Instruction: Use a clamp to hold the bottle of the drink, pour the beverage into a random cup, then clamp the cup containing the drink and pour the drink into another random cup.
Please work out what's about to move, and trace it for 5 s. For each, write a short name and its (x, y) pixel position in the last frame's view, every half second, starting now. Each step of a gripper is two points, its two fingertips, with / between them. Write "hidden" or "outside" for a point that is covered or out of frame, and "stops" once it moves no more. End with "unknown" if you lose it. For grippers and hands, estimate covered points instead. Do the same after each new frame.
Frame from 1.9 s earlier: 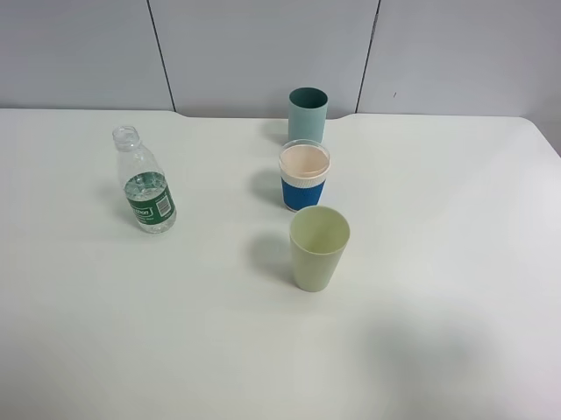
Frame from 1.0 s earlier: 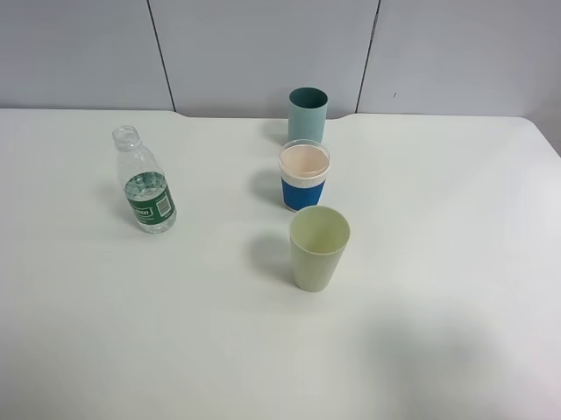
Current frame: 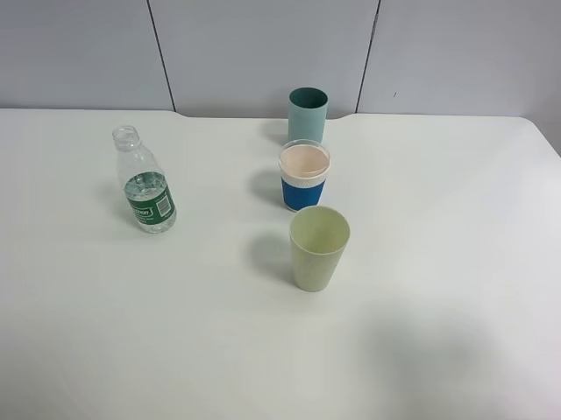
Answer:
black robot gripper: outside outside outside outside outside (23, 220)/(0, 199) (51, 232)/(6, 208) (79, 231)/(16, 205) (100, 224)/(30, 198) (129, 227)/(66, 201) (148, 230)/(90, 203)

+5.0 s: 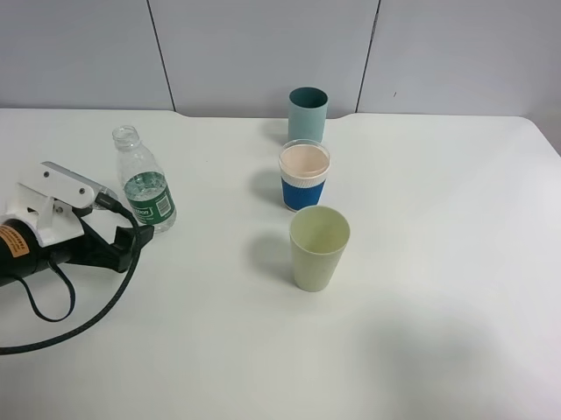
clear water bottle with green label: (146, 182) (146, 182) (146, 182) (144, 180) (134, 172) (125, 163) (135, 142) (152, 116) (176, 106) hidden hidden
black robot gripper: (148, 230)/(90, 203) (160, 221)/(109, 192) (164, 209)/(123, 187) (166, 197)/(132, 181) (157, 185)/(121, 173) (148, 172)/(109, 165) (158, 149)/(119, 145) (174, 123)/(136, 117) (195, 120)/(159, 106) (216, 136)/(186, 111) (232, 153)/(207, 121)

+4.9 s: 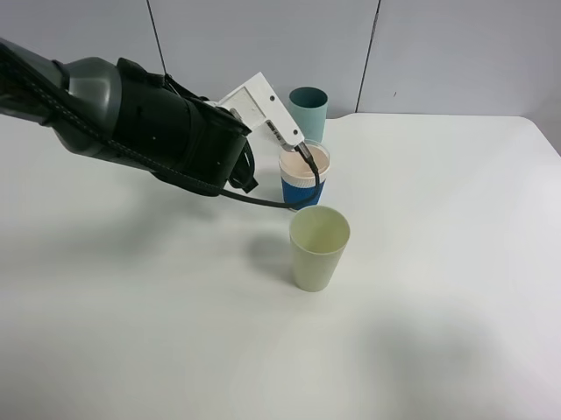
clear water bottle with green label: hidden hidden hidden hidden (230, 120) (230, 114) (231, 108) (233, 102) (236, 96) (238, 90) (239, 87)
black robot gripper: (231, 153)/(205, 122) (236, 152)/(214, 117) (233, 146)/(215, 108) (232, 143)/(217, 105) (232, 141)/(220, 102) (231, 135)/(222, 95) (231, 129)/(224, 88) (229, 121)/(229, 81) (229, 114)/(234, 74) (229, 107)/(238, 68) (229, 105)/(239, 66)

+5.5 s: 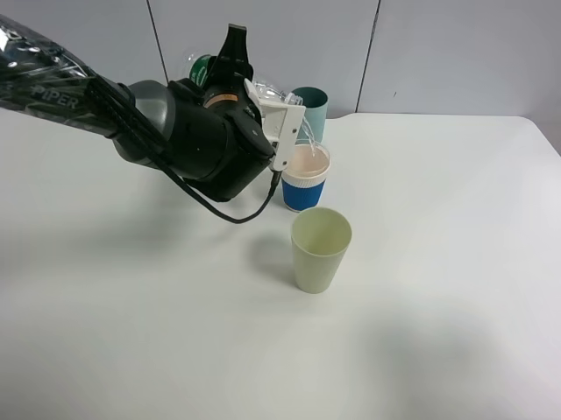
clear water bottle with green label: (240, 85) (241, 83) (242, 81) (242, 77) (243, 73) (244, 68) (245, 64) (252, 57) (259, 50) (239, 51) (197, 52)
black robot gripper: (229, 102)/(241, 63) (229, 100)/(243, 61) (229, 96)/(245, 59) (228, 92)/(246, 55) (227, 88)/(247, 52) (227, 81)/(250, 47) (226, 76)/(252, 43) (232, 67)/(261, 36) (238, 58)/(269, 31) (221, 63)/(246, 30) (193, 70)/(192, 37)

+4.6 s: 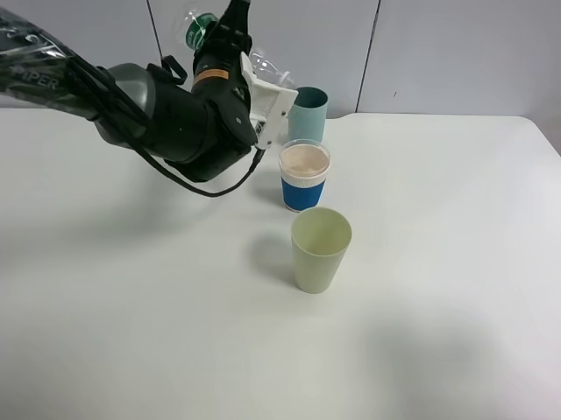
clear water bottle with green label: (230, 52) (185, 52) (128, 54) (83, 69) (86, 99) (101, 121) (121, 143) (128, 155) stops
black robot gripper: (213, 66)/(236, 31) (185, 71)/(174, 40) (145, 73)/(110, 52) (111, 83)/(68, 74) (113, 115)/(72, 106) (125, 134)/(87, 125) (142, 153)/(105, 144) (149, 164)/(113, 155) (163, 170)/(101, 154) (168, 167)/(93, 149) (145, 161)/(71, 144)

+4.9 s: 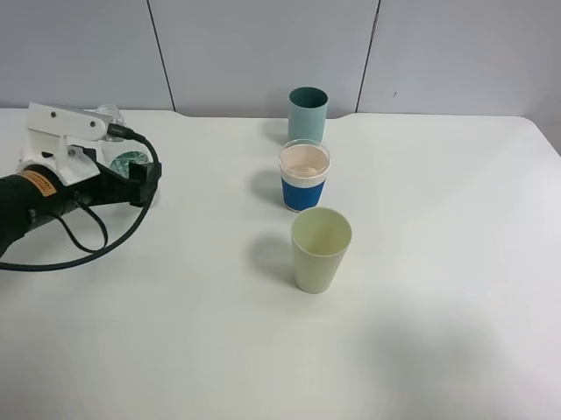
black robot gripper: (157, 167)/(82, 149) (108, 142)/(36, 129) (70, 123)/(0, 114) outside outside outside outside outside outside outside outside

